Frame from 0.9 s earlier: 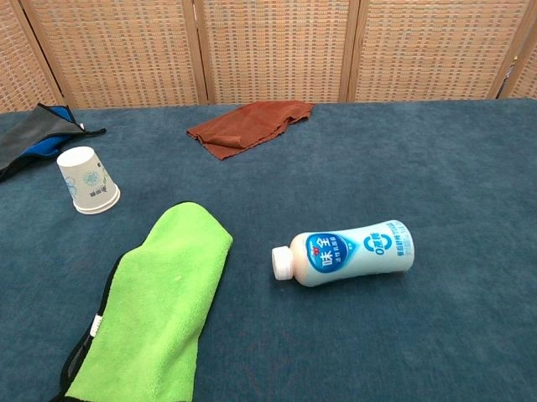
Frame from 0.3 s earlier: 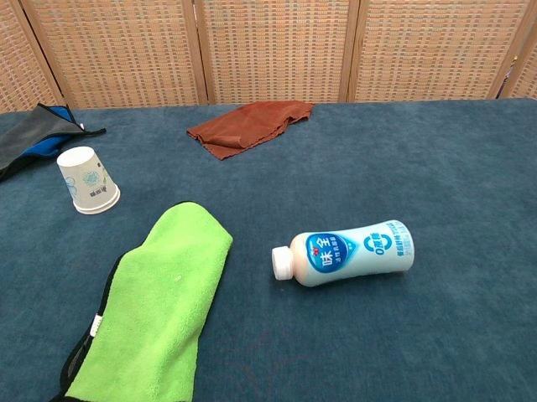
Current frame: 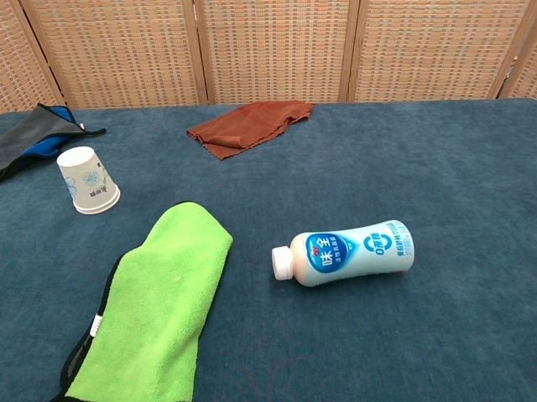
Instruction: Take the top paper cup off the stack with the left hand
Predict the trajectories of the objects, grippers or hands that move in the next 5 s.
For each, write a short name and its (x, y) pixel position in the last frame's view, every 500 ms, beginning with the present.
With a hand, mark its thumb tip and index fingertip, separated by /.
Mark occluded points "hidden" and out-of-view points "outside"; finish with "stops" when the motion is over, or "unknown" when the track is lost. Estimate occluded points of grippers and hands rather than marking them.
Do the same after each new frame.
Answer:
white paper cup with blue pattern: (89, 180) (89, 180) (89, 180) (89, 180) (89, 180) (89, 180) (89, 180) (89, 180) (88, 178) (73, 147) (8, 99)
left robot hand: outside outside outside (7, 140)/(30, 102) (36, 159)/(57, 121) (51, 165)/(71, 131) (66, 168)/(83, 137) (73, 173)/(87, 147) (72, 169)/(84, 144) (57, 138)/(66, 113) (0, 85)/(0, 57)

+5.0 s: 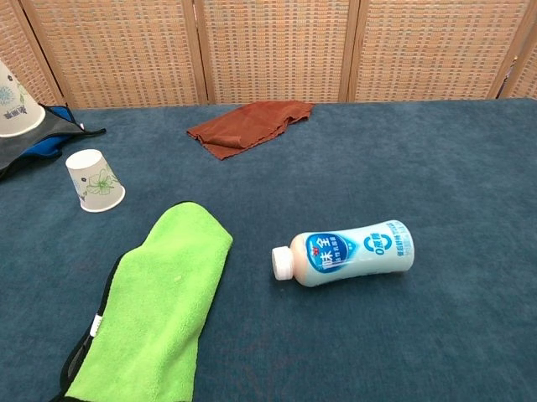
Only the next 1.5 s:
white paper cup with blue pattern: (8, 99) (1, 140) (22, 182) (35, 197)
left robot hand: (0, 85)/(0, 57) (0, 129)/(0, 102) (4, 174)/(17, 148) (14, 184)/(40, 126)

